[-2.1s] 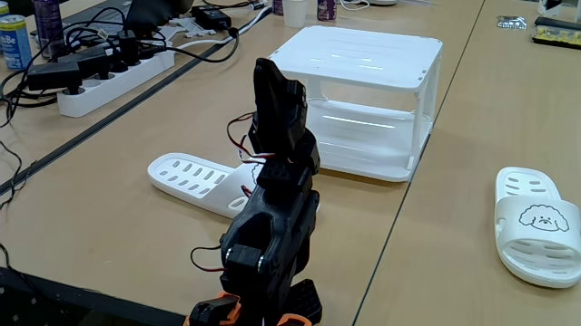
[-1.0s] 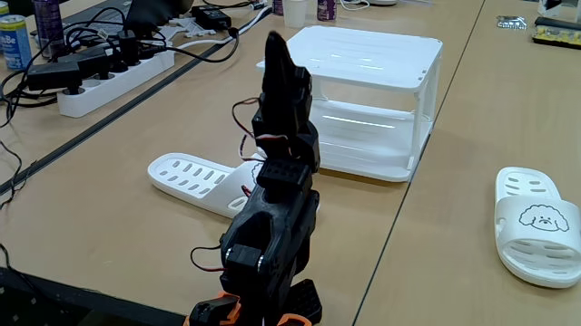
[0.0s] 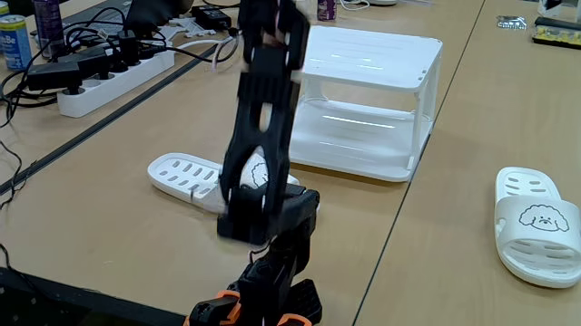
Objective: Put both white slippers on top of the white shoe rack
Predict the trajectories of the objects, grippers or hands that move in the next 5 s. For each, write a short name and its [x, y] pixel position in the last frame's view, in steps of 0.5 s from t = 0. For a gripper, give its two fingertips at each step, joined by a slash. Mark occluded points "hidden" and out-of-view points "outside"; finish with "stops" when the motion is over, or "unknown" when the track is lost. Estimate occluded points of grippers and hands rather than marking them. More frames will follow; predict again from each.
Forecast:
white slipper with dog drawing: [234, 189] [234, 189] [234, 189] [234, 189] [234, 189] [205, 191] [154, 197] [149, 197] [134, 197] [124, 197] [121, 198]
gripper: outside outside [438, 120]/[437, 121] [360, 156]/[360, 157] [315, 186]/[315, 187] [265, 185]/[265, 186] [222, 189]/[222, 189] [276, 201]/[276, 202] [238, 207]/[238, 208] [190, 204]/[191, 205] [205, 178]/[205, 180]

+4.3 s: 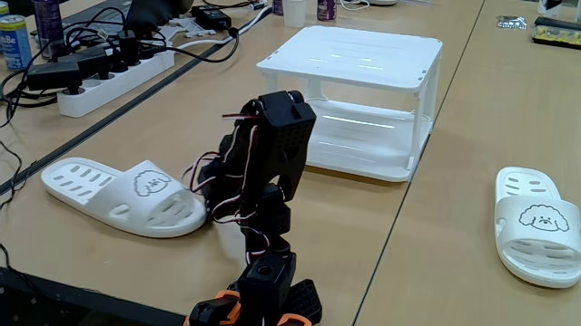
white slipper with dog drawing: [125, 197] [122, 198] [119, 199] [118, 199] [118, 199] [116, 197] [115, 184] [170, 135] [239, 77] [309, 20] [329, 34]
gripper: [208, 212]/[208, 213] [212, 177]/[212, 177] [190, 181]/[192, 199] [167, 188]/[172, 214] [157, 188]/[163, 213] [132, 172]/[137, 198] [133, 173]/[135, 185] [131, 76]/[131, 78] outside [315, 3]/[314, 5] [332, 20]/[332, 22]

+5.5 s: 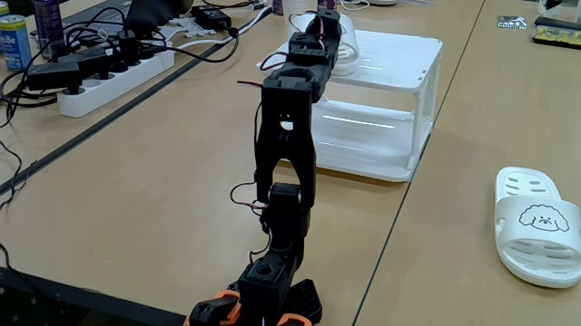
white slipper with dog drawing: [323, 42] [322, 41] [304, 39] stops
gripper: [331, 17]/[326, 35] [322, 12]/[316, 35] [278, 5]/[273, 29] [288, 8]/[282, 32] [307, 20]/[301, 43] [309, 19]/[303, 42] [318, 15]/[311, 38] [303, 19]/[297, 42] [326, 5]/[320, 29] [520, 133]/[506, 157] [548, 206]/[533, 229]

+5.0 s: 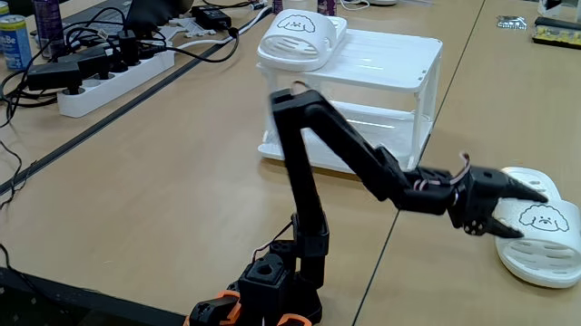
white slipper with dog drawing: [538, 227] [538, 227] [519, 209] [512, 206] [506, 203] [505, 199] [509, 193] [523, 148] [506, 67] [420, 23] [402, 34]
gripper: [548, 206]/[533, 229] [570, 219]/[554, 241] [528, 184]/[515, 205] [470, 169]/[459, 190] [474, 179]/[462, 200] [496, 174]/[484, 195] [485, 169]/[477, 184] [509, 132]/[509, 134] [480, 19]/[479, 21] [397, 3]/[397, 5] [383, 16]/[382, 18]

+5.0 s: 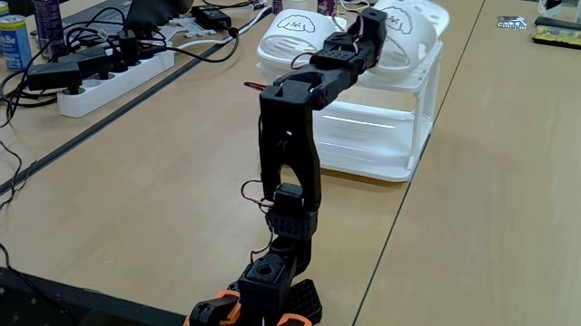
white slipper with dog drawing: [402, 34] [369, 37] [370, 43] [383, 43] [383, 43] [378, 43] [373, 43] [370, 45] [368, 45] stops
gripper: [383, 16]/[382, 18] [354, 15]/[353, 17] [355, 22]/[355, 24] [369, 23]/[368, 25] [368, 23]/[368, 25] [356, 24]/[355, 26] [357, 23]/[357, 25] [357, 23]/[350, 46] [357, 8]/[349, 36] [353, 10]/[345, 38] [353, 10]/[345, 39]

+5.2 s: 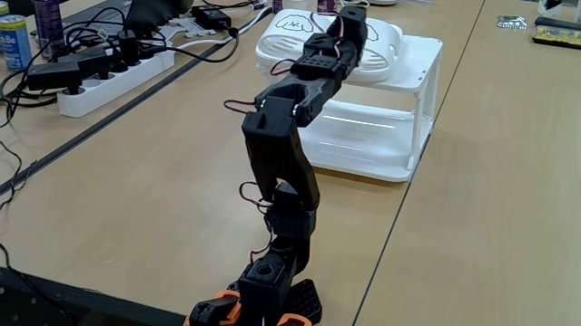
gripper: [365, 11]/[357, 40] [372, 2]/[364, 30] [373, 2]/[365, 30] [372, 16]/[363, 44] [371, 16]/[362, 44] [368, 3]/[359, 32] [362, 22]/[353, 51] [356, 17]/[347, 47] [350, 38]/[347, 47] [349, 66]/[349, 67] [352, 70]/[351, 71]

